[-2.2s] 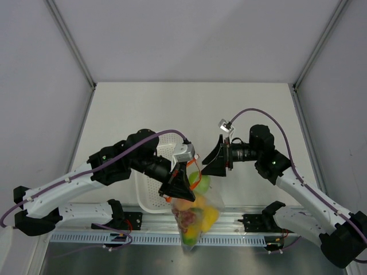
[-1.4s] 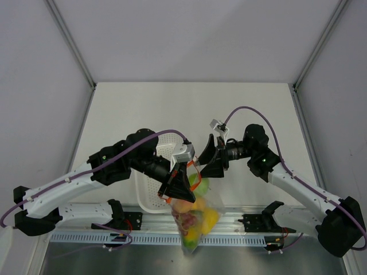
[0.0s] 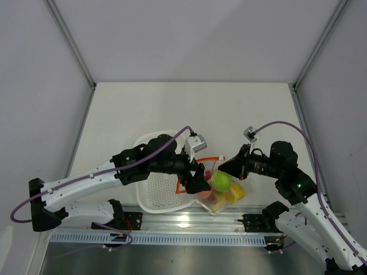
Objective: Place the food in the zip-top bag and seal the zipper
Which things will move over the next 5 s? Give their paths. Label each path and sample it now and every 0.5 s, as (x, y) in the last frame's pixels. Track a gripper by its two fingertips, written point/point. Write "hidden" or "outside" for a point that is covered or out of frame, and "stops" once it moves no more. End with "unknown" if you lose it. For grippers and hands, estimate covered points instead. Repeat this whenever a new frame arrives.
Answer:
clear zip-top bag of fruit with orange zipper: (213, 184) (216, 187) (220, 187) (219, 191) (218, 192) (215, 192) stops
robot's left gripper: (202, 170)/(211, 187) (208, 149)/(220, 168) (221, 162)/(225, 175) (220, 172)/(220, 172) (216, 174)/(216, 174) (216, 174)/(216, 174) (215, 172)/(215, 174) (209, 152)/(216, 169) (216, 159)/(221, 169) (220, 163)/(221, 165) (220, 164)/(220, 164)
robot's right gripper: (218, 167)/(218, 167) (222, 169)/(222, 169) (223, 170)/(223, 170) (223, 173)/(223, 173) (223, 175)/(226, 169) (218, 170)/(220, 166) (218, 172)/(218, 172) (219, 172)/(219, 172) (218, 171)/(218, 171) stops

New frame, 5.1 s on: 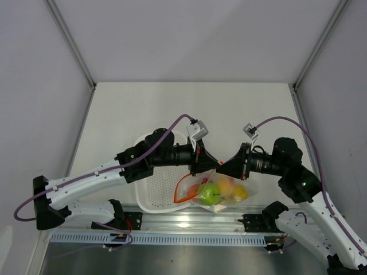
robot's left gripper: (220, 165)/(220, 165) (220, 165)/(220, 165) (217, 166)/(217, 166) (214, 169)/(214, 169) (214, 171)/(214, 171) (214, 172)/(214, 172) (213, 171)/(213, 171) (205, 178)/(205, 178) (197, 185)/(197, 185) (195, 190)/(195, 190) (195, 190)/(195, 190)
robot's right gripper: (216, 169)/(216, 169) (217, 168)/(217, 168) (218, 164)/(218, 164) (217, 165)/(217, 165) (216, 167)/(217, 165) (215, 167)/(215, 167) (218, 163)/(218, 163) (223, 156)/(223, 156) (228, 150)/(228, 150) (230, 144)/(231, 144) (222, 160)/(224, 155)

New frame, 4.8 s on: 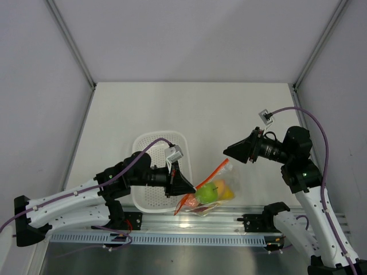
clear zip-top bag of fruit with orange zipper: (209, 190) (209, 191) (209, 192) (209, 191) (212, 186) (215, 184) (215, 184) (215, 179) (219, 170) (225, 144) (229, 129)
robot's left gripper: (195, 190)/(195, 190) (196, 190)/(196, 190) (196, 190)/(196, 190) (196, 190)/(196, 190) (193, 189)/(193, 189) (189, 190)/(189, 190) (187, 192)/(187, 192) (180, 175)/(193, 187) (161, 164)/(175, 173) (164, 173)/(178, 183) (171, 173)/(185, 183)
robot's right gripper: (224, 150)/(228, 147) (220, 166)/(222, 162) (218, 167)/(218, 167) (220, 166)/(220, 166) (230, 156)/(230, 156) (234, 154)/(234, 154) (234, 154)/(234, 154) (237, 149)/(237, 149) (237, 136)/(237, 136) (234, 109)/(234, 109) (242, 100)/(242, 100)

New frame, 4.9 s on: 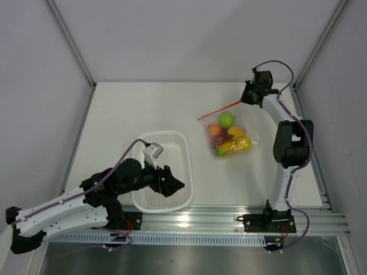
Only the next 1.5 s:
robot's left gripper: (170, 174)/(184, 183) (172, 172)/(185, 180) (163, 154)/(177, 156) (146, 146)/(157, 144)
robot's right gripper: (241, 100)/(241, 100) (238, 95)/(243, 96) (242, 100)/(261, 104) (247, 134)/(266, 141)

